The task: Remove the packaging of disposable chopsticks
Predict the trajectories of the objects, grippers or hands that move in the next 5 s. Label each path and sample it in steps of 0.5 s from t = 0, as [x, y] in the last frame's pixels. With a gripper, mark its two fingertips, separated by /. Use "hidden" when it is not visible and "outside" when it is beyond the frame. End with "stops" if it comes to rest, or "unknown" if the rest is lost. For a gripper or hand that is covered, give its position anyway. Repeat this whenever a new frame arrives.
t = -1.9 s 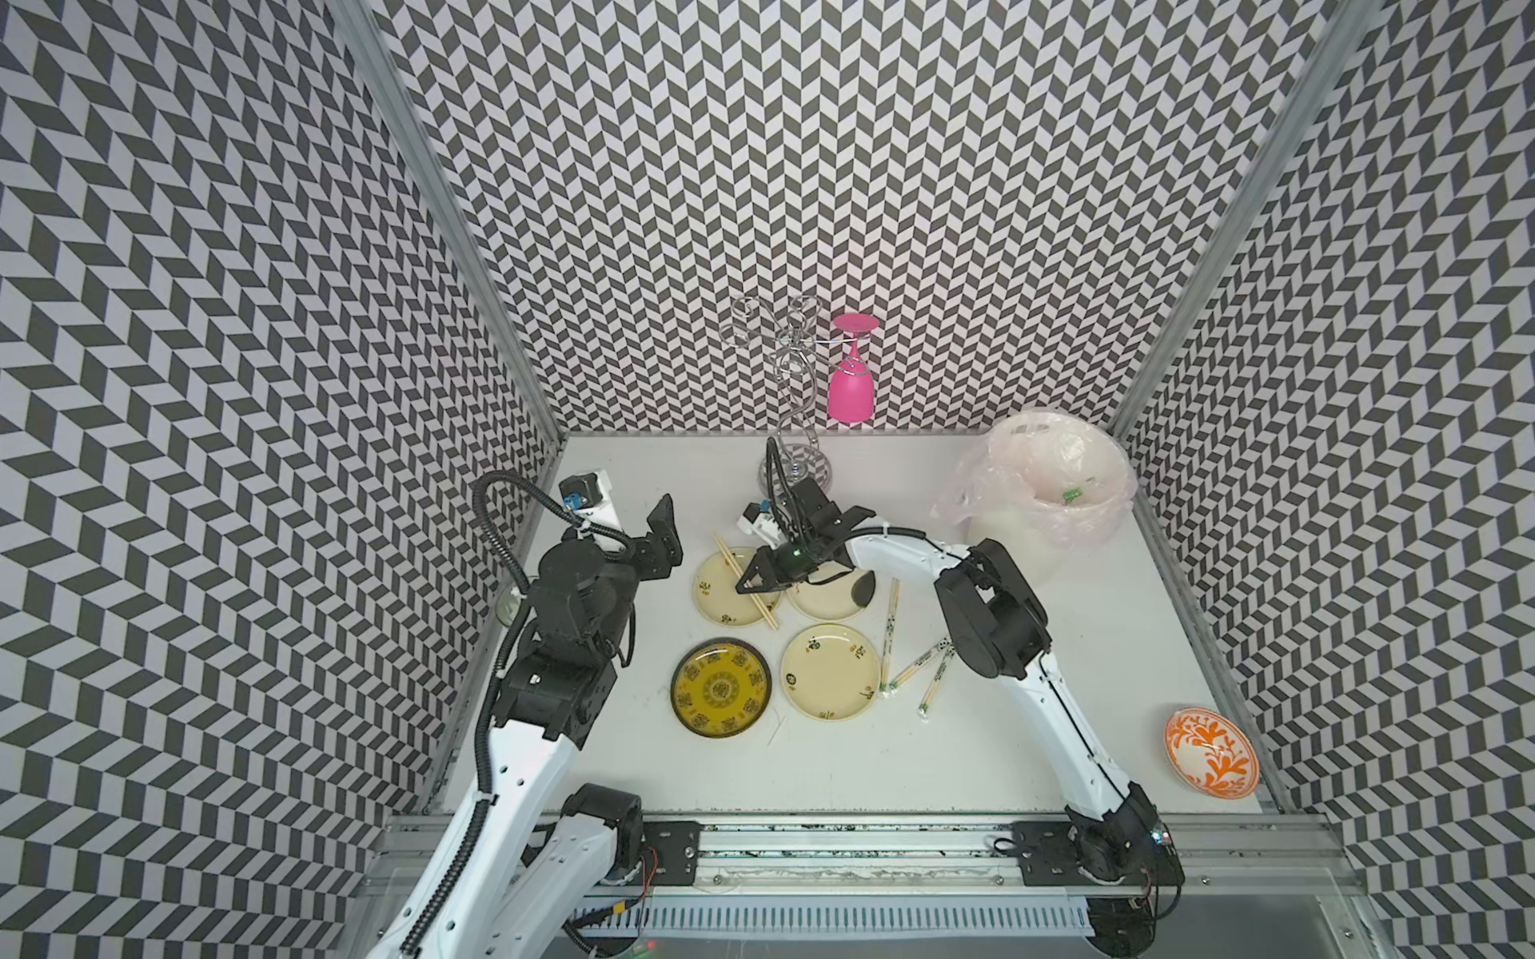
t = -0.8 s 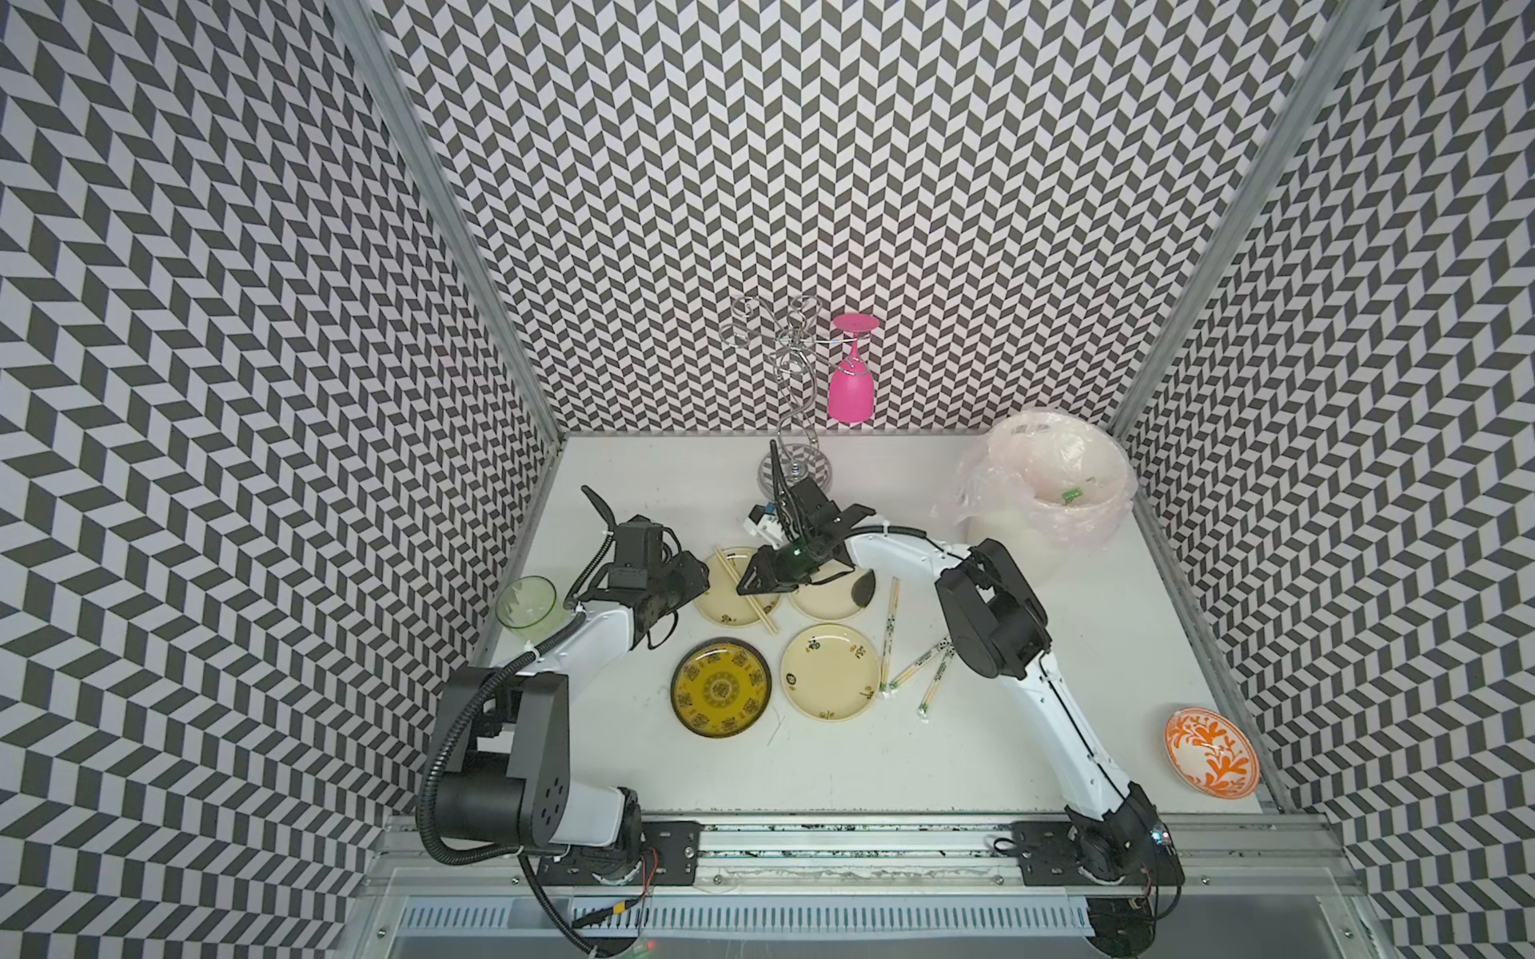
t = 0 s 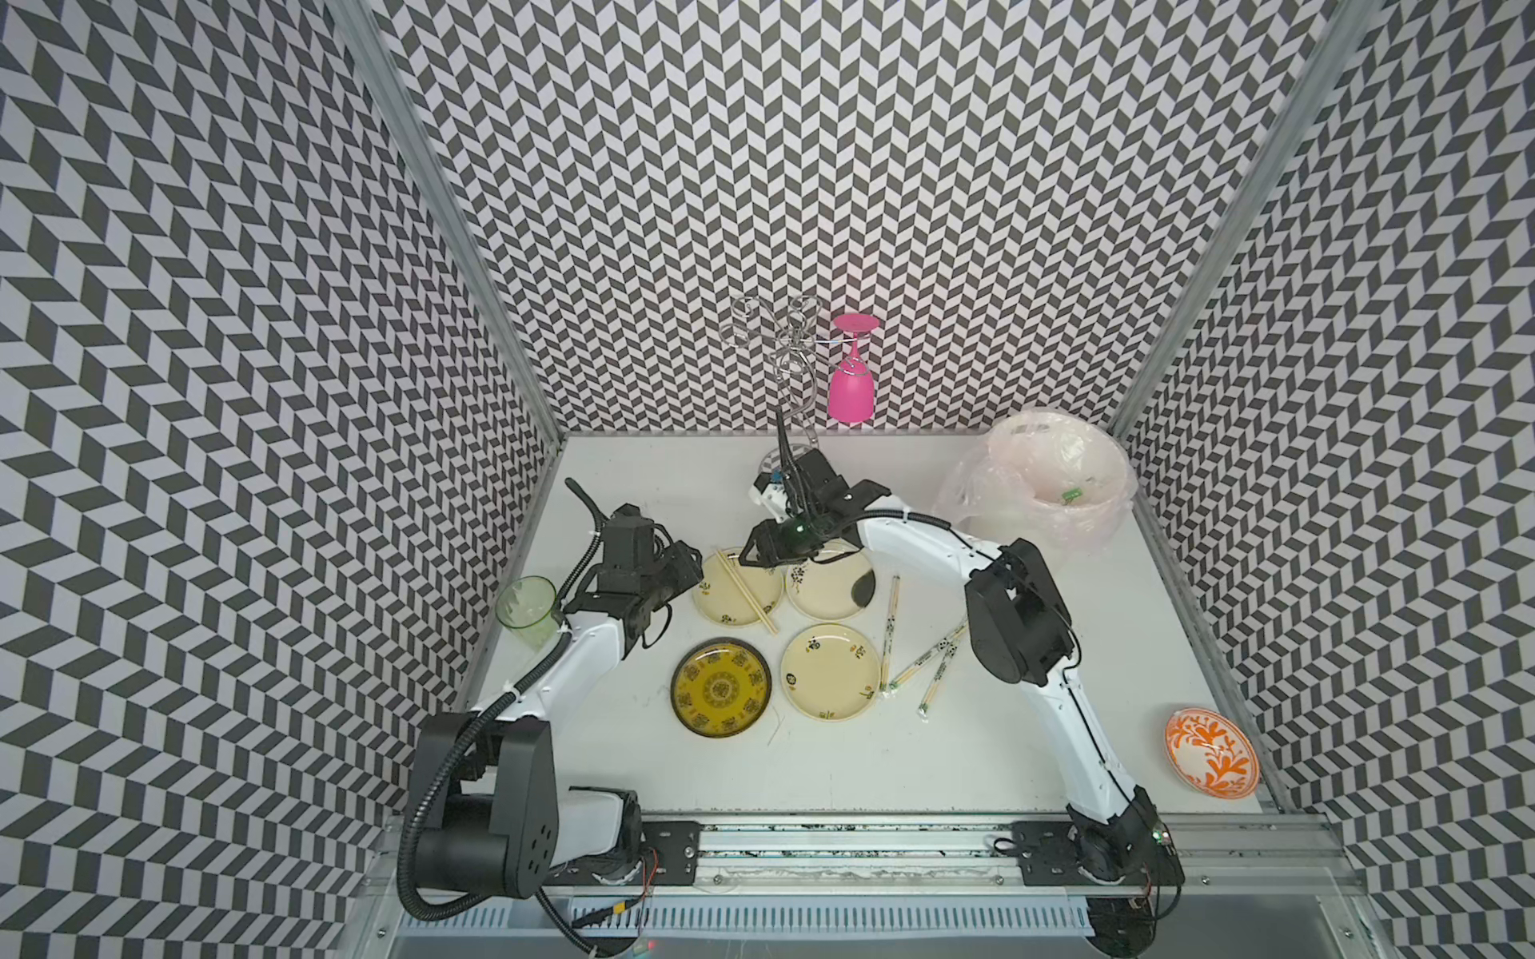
pair of wooden chopsticks: [923, 662] [923, 662] [923, 662] [923, 660] [923, 651] [926, 637] [942, 592] [935, 591] [908, 628] stops
clear printed chopstick wrapper: [923, 662] [923, 662] [923, 662] [923, 660] [923, 651] [926, 637] [942, 592] [935, 591] [908, 628] stops
robot's left gripper: [679, 566]/[700, 554] [695, 522]/[722, 520] [740, 519]/[769, 532] [740, 525]/[770, 538] [736, 525]/[767, 538] [728, 521]/[760, 535] [747, 507]/[780, 522] [855, 499]/[868, 532] [897, 549]/[892, 586] [908, 561]/[902, 585] [904, 567]/[904, 569]
robot's right gripper: [740, 559]/[757, 556] [837, 549]/[854, 547] [928, 630]/[943, 636] [920, 648]/[940, 658] [918, 649]/[931, 656] [924, 649]/[926, 651] [934, 589]/[935, 590] [924, 621]/[925, 619] [901, 656]/[901, 653] stops

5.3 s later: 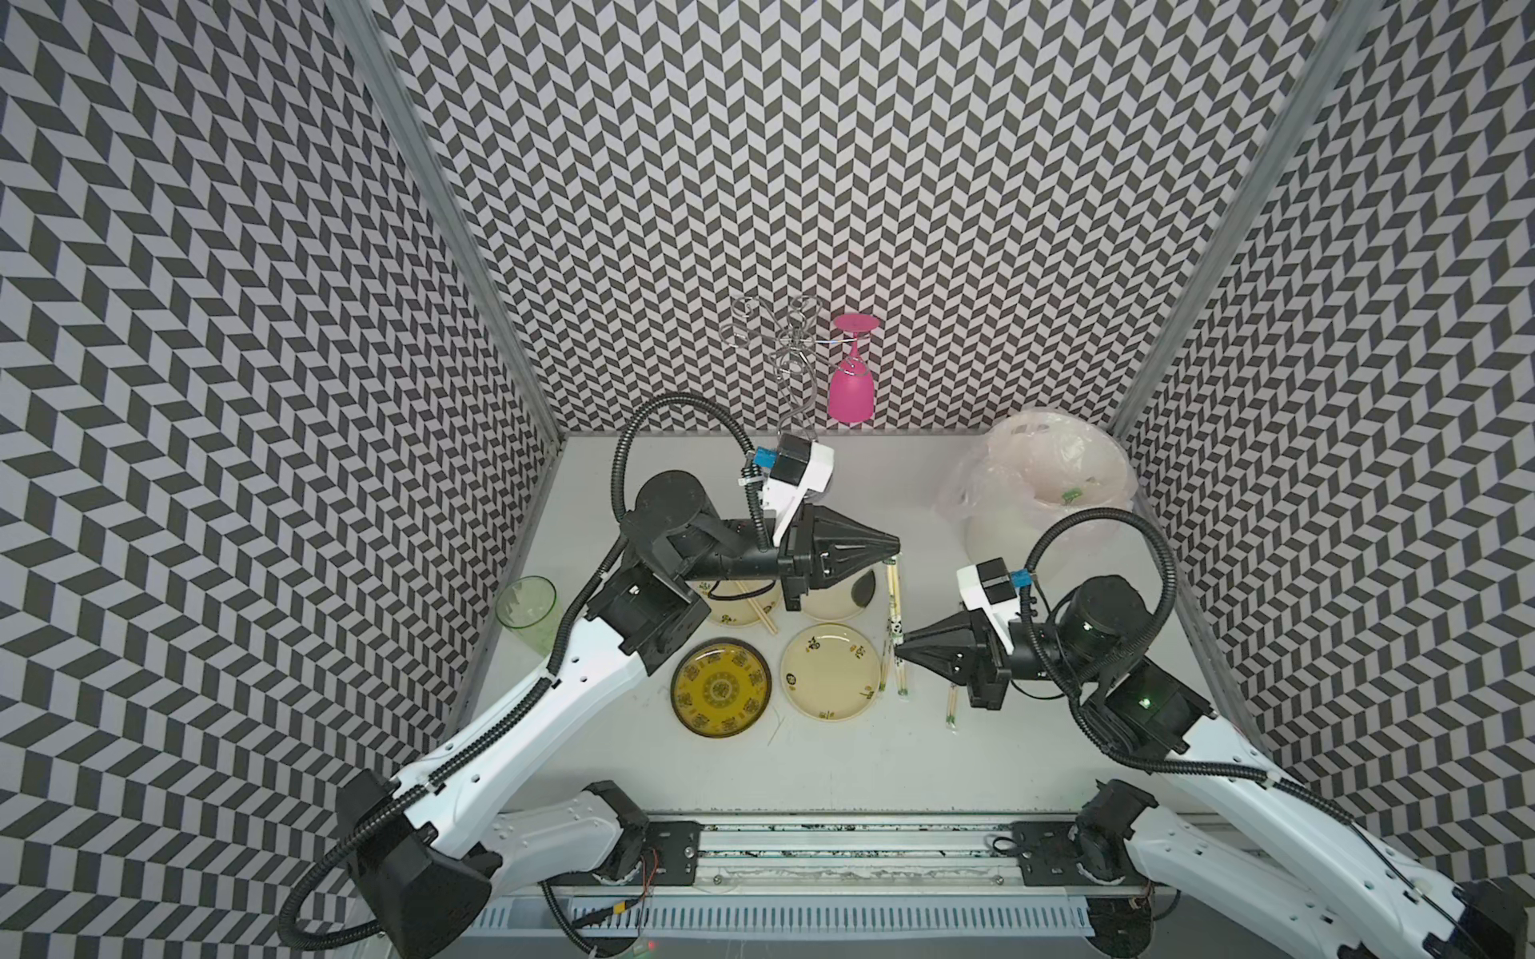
pair of wooden chopsticks: [897, 626] [892, 595] [926, 499] [897, 599] [891, 611] [881, 614] [881, 610] [885, 590] stops
clear printed chopstick wrapper: [897, 626] [892, 595] [926, 499] [897, 599] [891, 611] [881, 614] [881, 610] [885, 590] stops
robot's left gripper: [897, 542]/[897, 543] [909, 513]/[911, 514] [909, 570]/[911, 572] [821, 407]/[852, 451] [885, 502]/[883, 539] [890, 520]/[888, 536] [882, 520]/[882, 522] [869, 500]/[870, 502] [864, 483]/[870, 508] [860, 485]/[863, 500] [862, 491]/[862, 493]
robot's right gripper: [895, 650]/[895, 648] [885, 617]/[885, 616] [901, 548]/[901, 546] [891, 630]/[891, 628] [890, 640]/[890, 638] [878, 638]/[878, 636] [878, 638]/[876, 632] [875, 625]/[867, 604] [863, 604]/[862, 602] stops

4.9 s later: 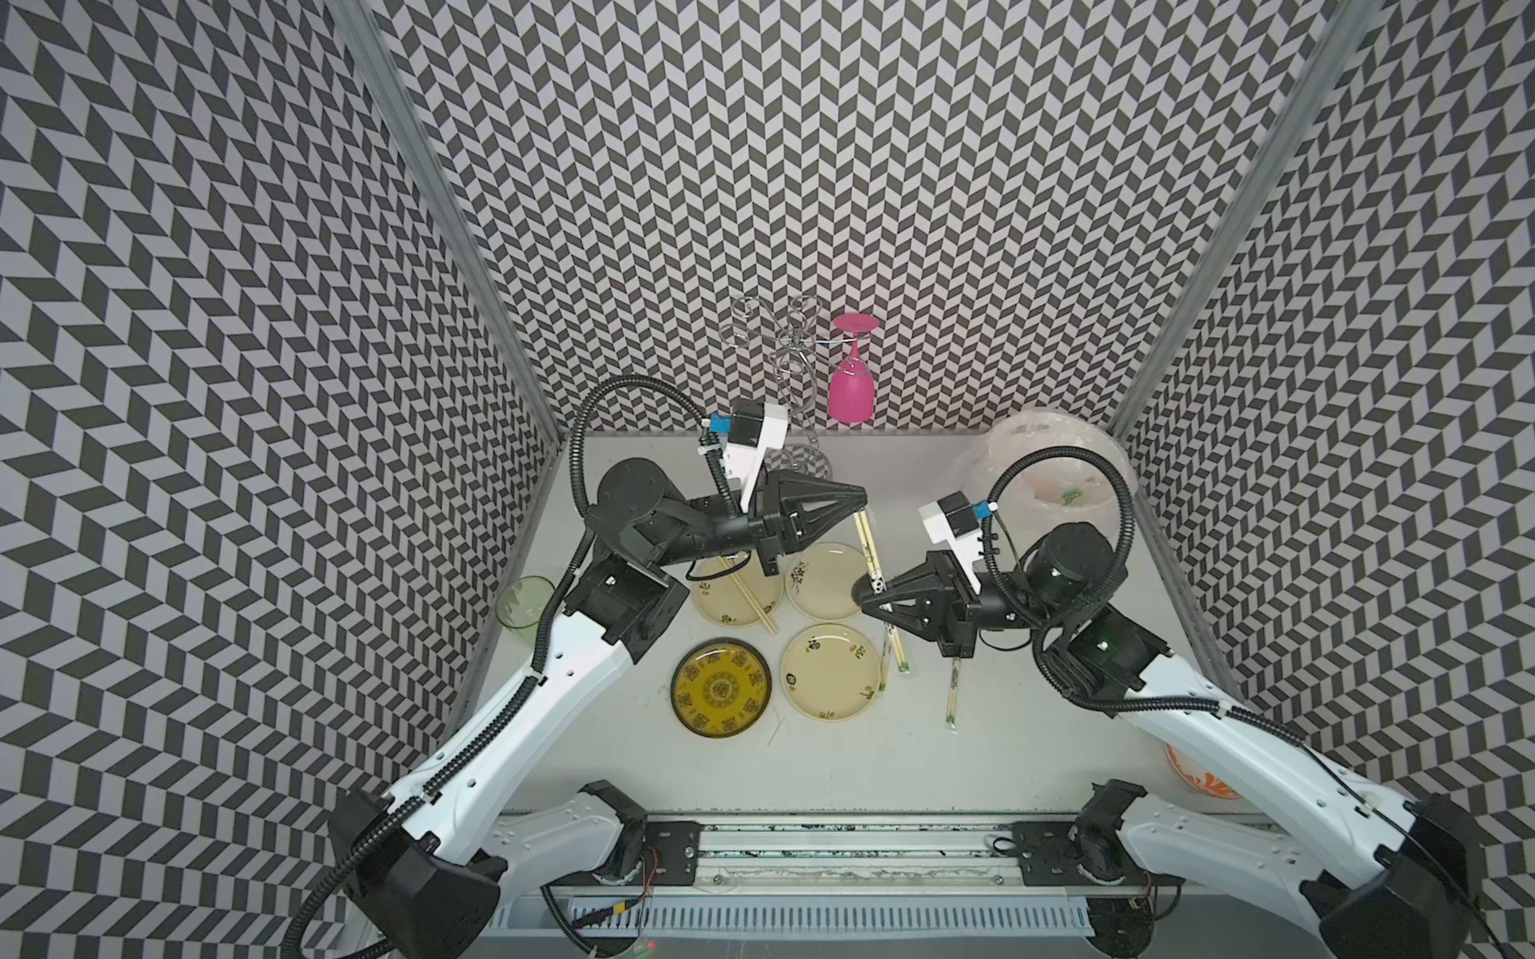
pair of wooden chopsticks: [883, 587] [883, 585] [885, 585] [902, 520] [921, 525] [919, 595] [913, 597] [907, 599] [907, 602] [899, 604] [895, 597]
clear printed chopstick wrapper: [885, 592] [885, 590] [885, 590] [902, 525] [921, 525] [919, 595] [913, 597] [907, 599] [907, 602] [899, 604] [895, 597]
robot's left gripper: [863, 493]/[864, 495] [850, 480]/[851, 481] [878, 484]/[879, 485] [890, 538]/[891, 539] [837, 508]/[887, 566] [848, 461]/[863, 505] [884, 499]/[886, 542] [890, 512]/[891, 543] [890, 506]/[893, 538] [899, 519]/[900, 538] [898, 520]/[899, 523]
robot's right gripper: [862, 607]/[861, 604] [863, 604]/[862, 602] [861, 597]/[860, 595] [877, 527]/[876, 526] [894, 538]/[894, 536] [893, 612]/[892, 609] [885, 623]/[883, 619] [882, 620]/[881, 616] [880, 627]/[879, 623] [875, 624]/[874, 620] [869, 606]/[868, 603]

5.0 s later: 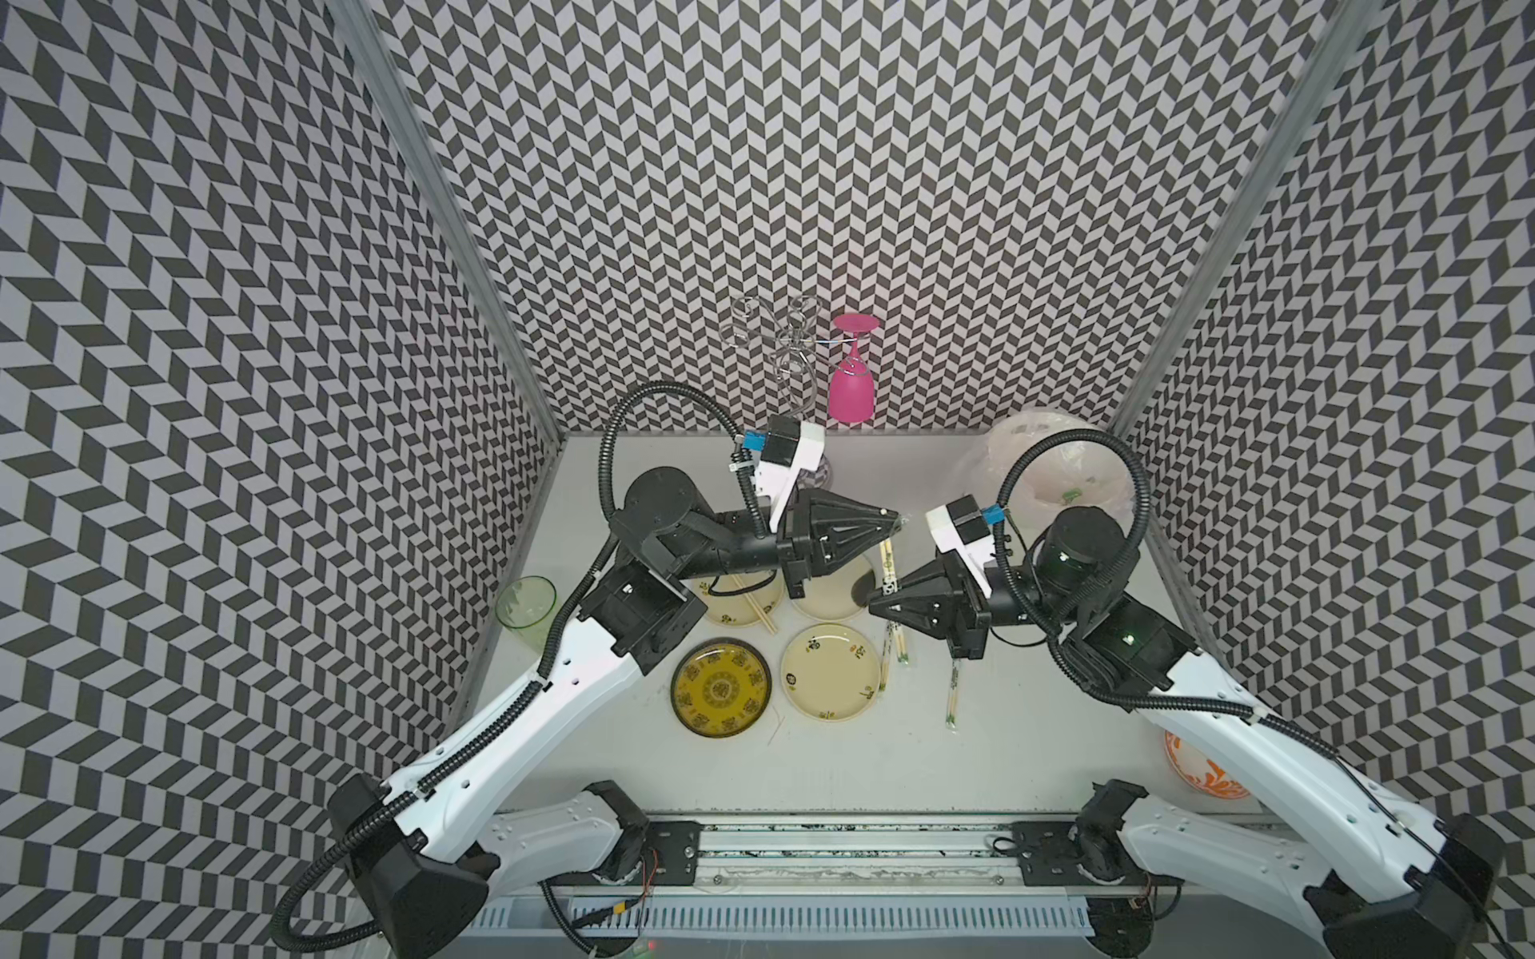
pair of wooden chopsticks: [895, 597] [855, 549] [846, 541] [839, 539] [830, 538] [828, 539] [822, 539] [795, 528] [764, 516] [756, 519] [776, 535]
clear printed chopstick wrapper: [895, 597] [857, 553] [848, 546] [842, 544] [832, 542] [831, 545] [826, 546] [850, 562] [918, 540] [1002, 500] [1042, 485]
robot's left gripper: [898, 520]/[899, 523] [831, 466]/[833, 469] [816, 459]/[817, 462] [810, 457]/[811, 460] [790, 455]/[791, 457] [790, 458]/[791, 461] [782, 461]/[783, 463] [735, 456]/[736, 460] [658, 454]/[660, 458] [719, 456]/[721, 458] [733, 476]/[735, 478]
robot's right gripper: [869, 606]/[868, 603] [870, 619]/[866, 591] [869, 616]/[868, 612] [869, 617]/[868, 615] [869, 607]/[868, 605] [870, 614]/[869, 612] [868, 604]/[867, 602] [865, 599]/[865, 597] [941, 514]/[942, 513] [1122, 379]/[1125, 380] [1160, 381]/[1163, 382]

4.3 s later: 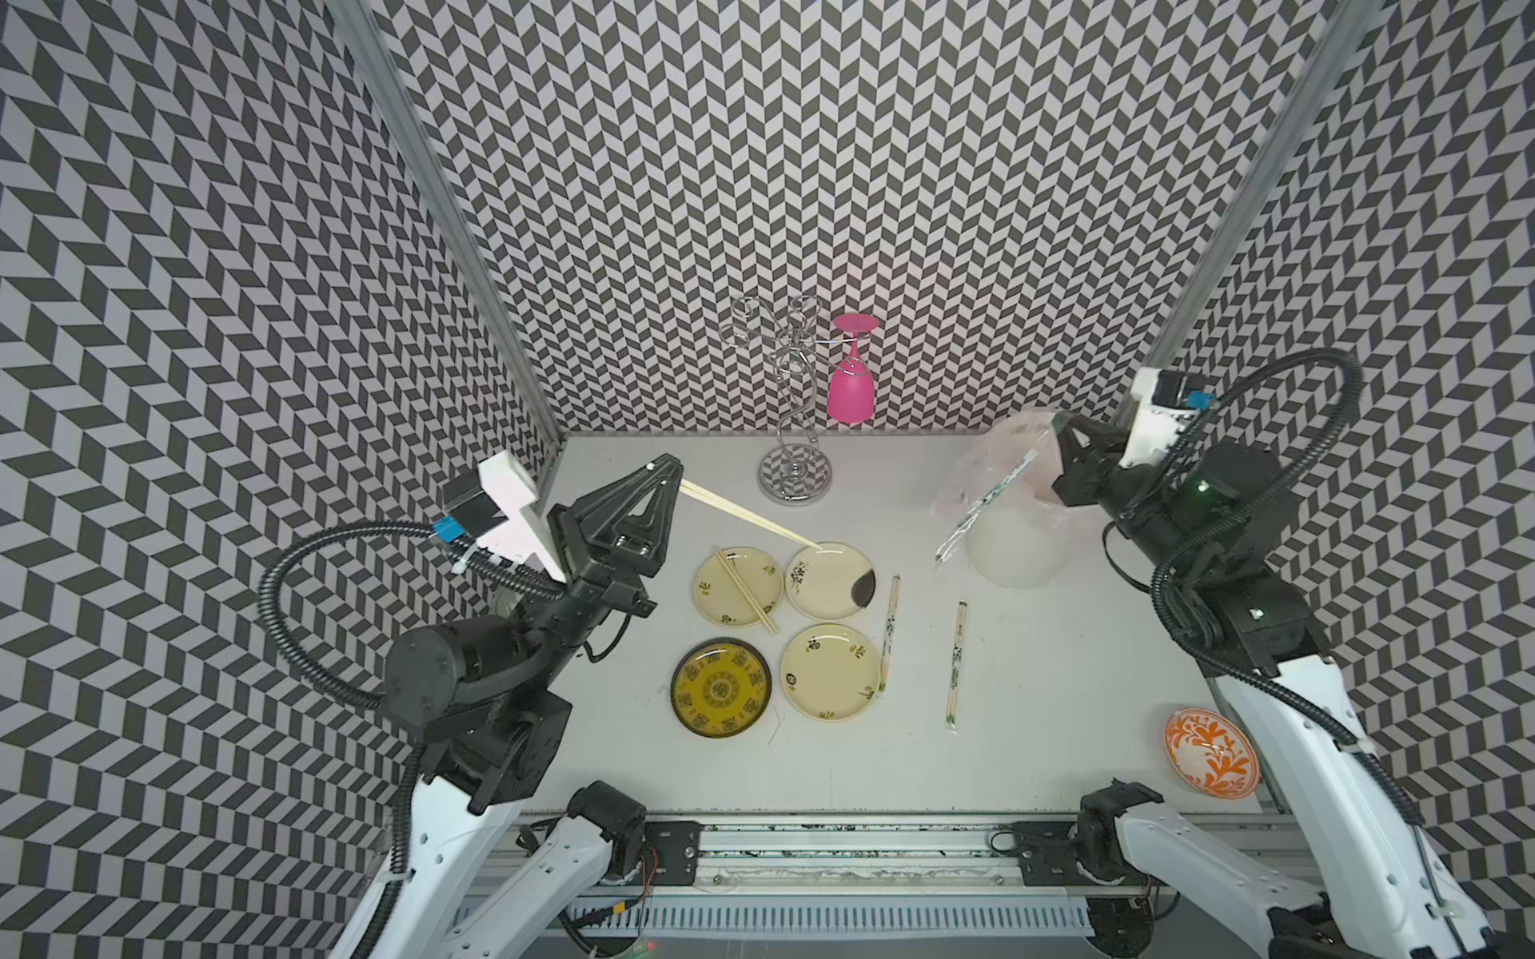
pair of wooden chopsticks: [748, 513] [768, 529] [788, 545] [796, 552] [796, 554] [807, 541] [818, 527] [818, 549] stops
clear printed chopstick wrapper: [986, 506] [1026, 491] [1066, 476] hidden hidden hidden hidden hidden hidden [1067, 489] [1067, 489]
robot's left gripper: [679, 455]/[681, 458] [728, 466]/[730, 468] [738, 480]/[739, 483] [744, 489]/[746, 491] [744, 489]/[746, 491] [752, 486]/[754, 488] [789, 454]/[791, 456] [800, 474]/[801, 476] stops
robot's right gripper: [1055, 417]/[1057, 417] [1137, 369]/[1139, 370] [1193, 388]/[1195, 388] [1105, 420]/[1107, 420] [1075, 419]/[1106, 418] [1067, 387]/[1115, 390] [967, 463]/[982, 443] [917, 570]/[915, 531] [821, 586]/[825, 551] [809, 594]/[812, 563] [812, 588]/[813, 563]

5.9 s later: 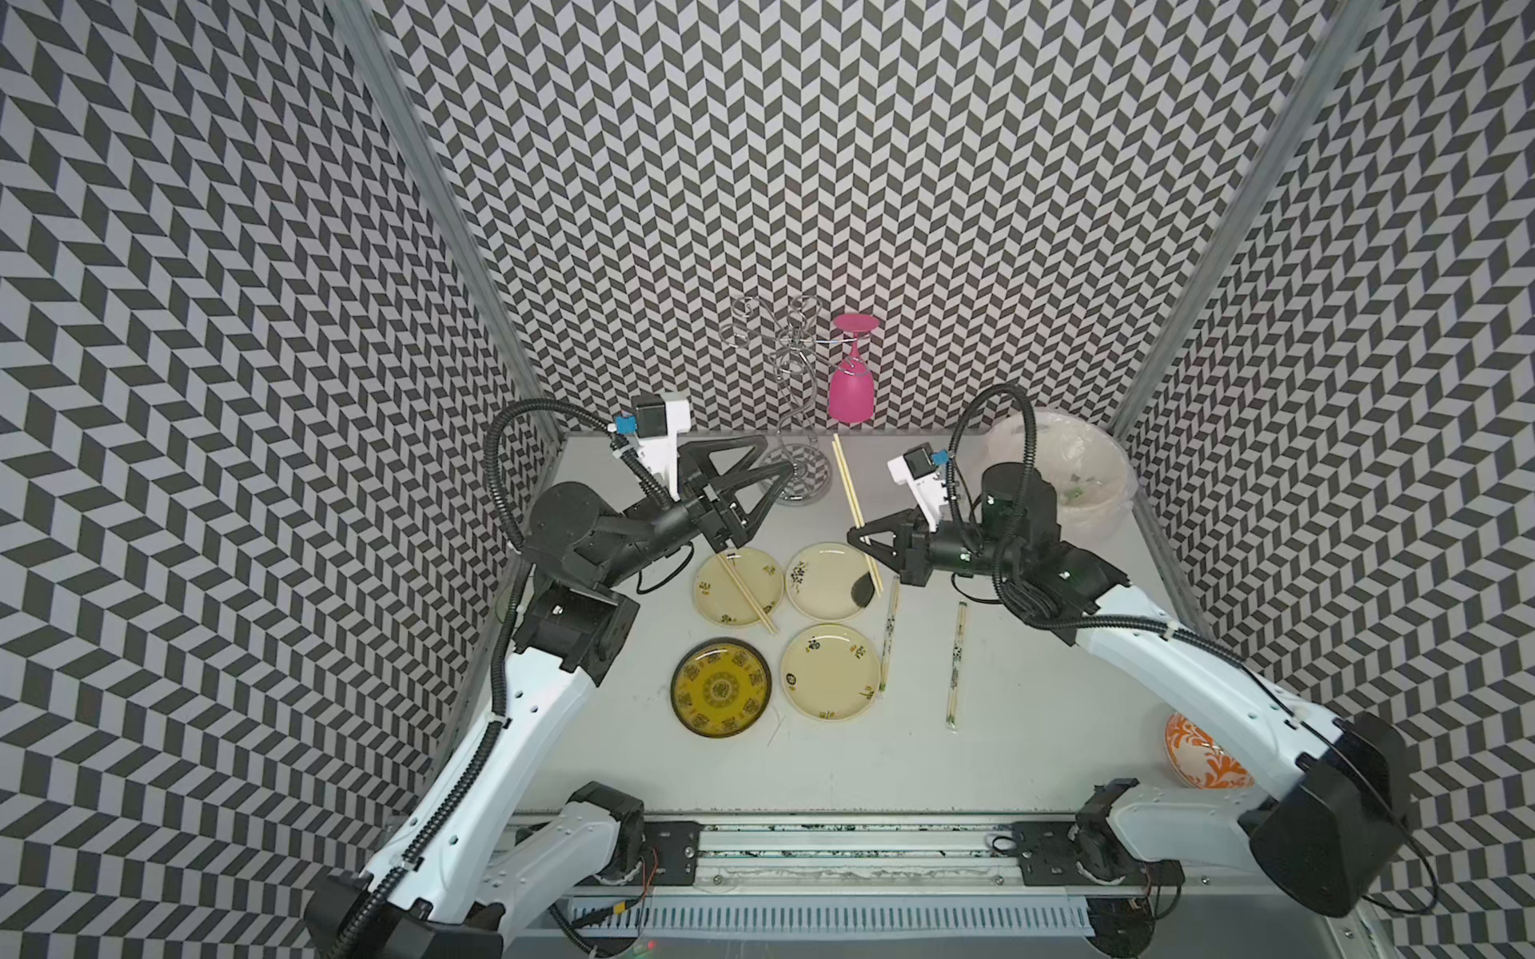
pair of wooden chopsticks: [854, 511] [844, 557] [840, 575] stops
robot's left gripper: [766, 439]/[791, 466] [743, 461]/[774, 481] [744, 470]/[775, 488] [743, 470]/[775, 488] [744, 470]/[776, 488] [744, 470]/[776, 488] [744, 470]/[776, 488] [767, 481]/[802, 499] [817, 514]/[853, 539] [817, 529]/[853, 553] [849, 556]/[884, 571]
robot's right gripper: [847, 537]/[849, 536] [840, 582]/[842, 582] [835, 586]/[836, 586] [837, 592]/[842, 592] [836, 589]/[846, 587] [837, 581]/[851, 578] [841, 557]/[857, 554] [913, 535]/[932, 535] [968, 641]/[989, 644] [952, 674]/[970, 677] [976, 619]/[997, 624]

